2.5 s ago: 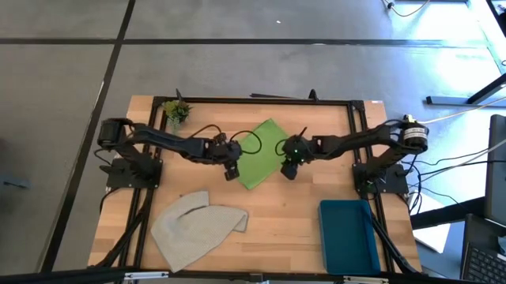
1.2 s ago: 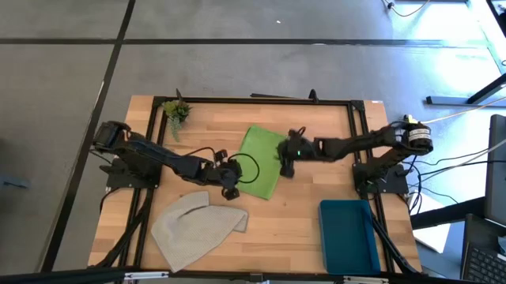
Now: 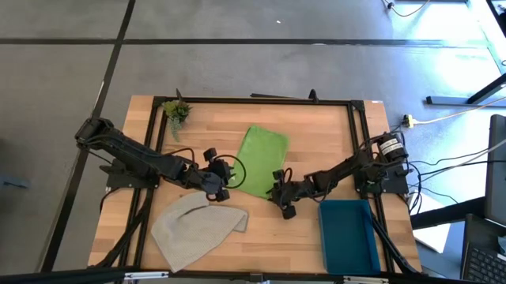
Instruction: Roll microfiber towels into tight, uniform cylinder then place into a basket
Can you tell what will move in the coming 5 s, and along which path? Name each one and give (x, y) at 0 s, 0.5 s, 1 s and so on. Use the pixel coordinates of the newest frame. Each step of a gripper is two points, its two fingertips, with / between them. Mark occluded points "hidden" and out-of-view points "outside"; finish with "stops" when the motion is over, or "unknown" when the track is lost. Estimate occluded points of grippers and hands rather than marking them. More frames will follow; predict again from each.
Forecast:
green microfiber towel: (259, 162) (258, 158) (260, 153) (262, 148) (268, 144) (268, 144) (268, 144) (269, 144) (267, 148) (264, 155) (263, 159)
robot's right gripper: (268, 197)/(266, 191) (265, 188)/(265, 187) (266, 162)/(266, 162) (275, 149)/(275, 149) (286, 144)/(286, 144) (286, 144)/(287, 143) (286, 143)/(289, 139) (271, 152)/(274, 144) (273, 161)/(276, 154) (263, 181)/(266, 174) (263, 186)/(263, 177)

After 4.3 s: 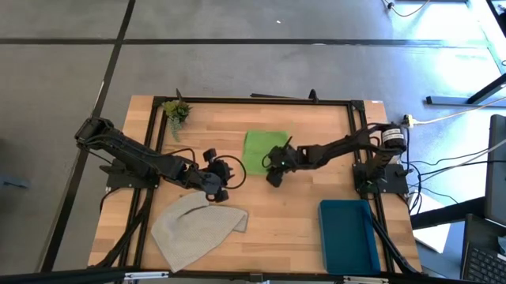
green microfiber towel: (264, 153) (263, 157) (263, 161) (263, 160) (262, 161) (257, 166) (255, 169) stops
robot's left gripper: (233, 170)/(234, 175) (230, 175)/(231, 180) (234, 171)/(235, 175) (241, 164)/(242, 168) (238, 164)/(239, 168) (234, 177)/(236, 181) (239, 174)/(240, 179) (239, 186)/(238, 192) (239, 185)/(238, 192) (239, 184)/(239, 191) (240, 181)/(240, 188)
robot's right gripper: (267, 171)/(270, 165) (259, 186)/(261, 178) (268, 173)/(270, 165) (273, 165)/(276, 158) (276, 163)/(279, 155) (276, 163)/(279, 155) (274, 166)/(276, 158) (274, 180)/(275, 171) (274, 192)/(272, 184) (274, 187)/(273, 178) (271, 184)/(271, 183)

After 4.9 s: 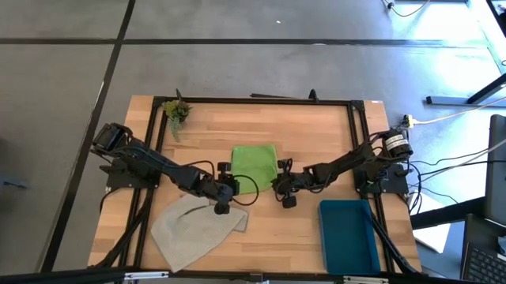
green microfiber towel: (255, 169) (254, 169) (253, 169) (251, 168) (249, 165) (246, 162) (243, 161) (243, 170) (242, 174) (241, 177) (240, 180)
robot's left gripper: (239, 183)/(239, 190) (238, 178)/(238, 184) (238, 179)/(238, 186) (237, 180)/(237, 186) (237, 180)/(237, 186) (238, 180)/(237, 186) (238, 180)/(237, 186) (236, 188)/(235, 194) (232, 200)/(231, 207) stops
robot's right gripper: (272, 184)/(272, 182) (269, 187)/(268, 187) (267, 185)/(267, 185) (266, 179)/(266, 179) (267, 166)/(267, 166) (263, 162)/(263, 161) (259, 156)/(259, 155) (261, 171)/(261, 170) (261, 185)/(261, 185) (260, 187)/(260, 186) (255, 178)/(255, 177)

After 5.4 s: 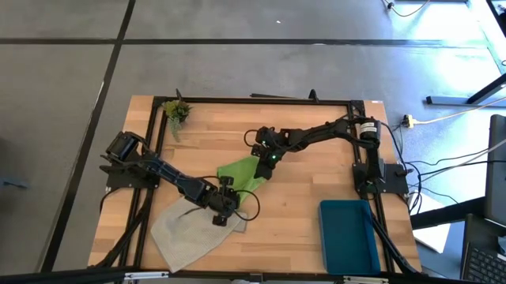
robot's left gripper: (232, 201)/(231, 207) (231, 196)/(230, 203) (229, 190)/(229, 197) (230, 189)/(230, 197) (229, 180)/(229, 187) stops

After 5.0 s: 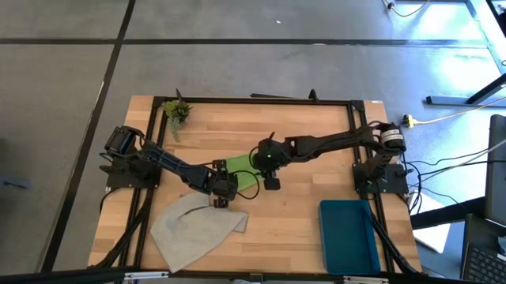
green microfiber towel: (245, 171) (245, 171) (245, 171) (245, 171) (245, 171) (245, 170) (245, 170) (243, 170) (240, 174) (238, 182) (242, 184)
robot's right gripper: (255, 174)/(254, 168) (254, 181)/(253, 175) (255, 182)/(254, 176) (255, 179)/(254, 173) (260, 181)/(258, 175) (260, 180)/(258, 175) (258, 177)/(258, 174) (257, 174)/(257, 174) (257, 180)/(257, 180) (259, 194)/(259, 194) (260, 195)/(260, 195)

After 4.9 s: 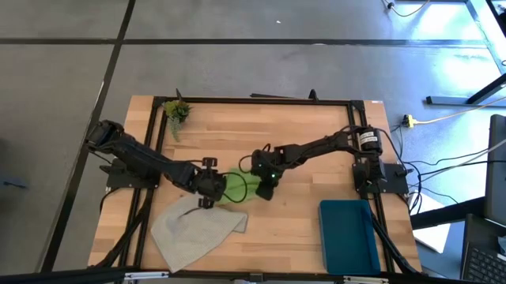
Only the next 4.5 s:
green microfiber towel: (240, 185) (247, 181) (250, 178) (254, 177) (255, 176) stops
robot's left gripper: (219, 179)/(219, 186) (218, 185)/(217, 192) (222, 186)/(221, 193) (227, 185)/(226, 192) (240, 171)/(240, 178) stops
robot's right gripper: (260, 195)/(260, 195) (260, 190)/(260, 190) (262, 182)/(262, 182) (267, 179)/(267, 179) (268, 179)/(268, 179) (266, 178)/(267, 178) (262, 178)/(266, 176) (264, 169)/(268, 167) (266, 179)/(268, 173) (269, 189)/(269, 182)

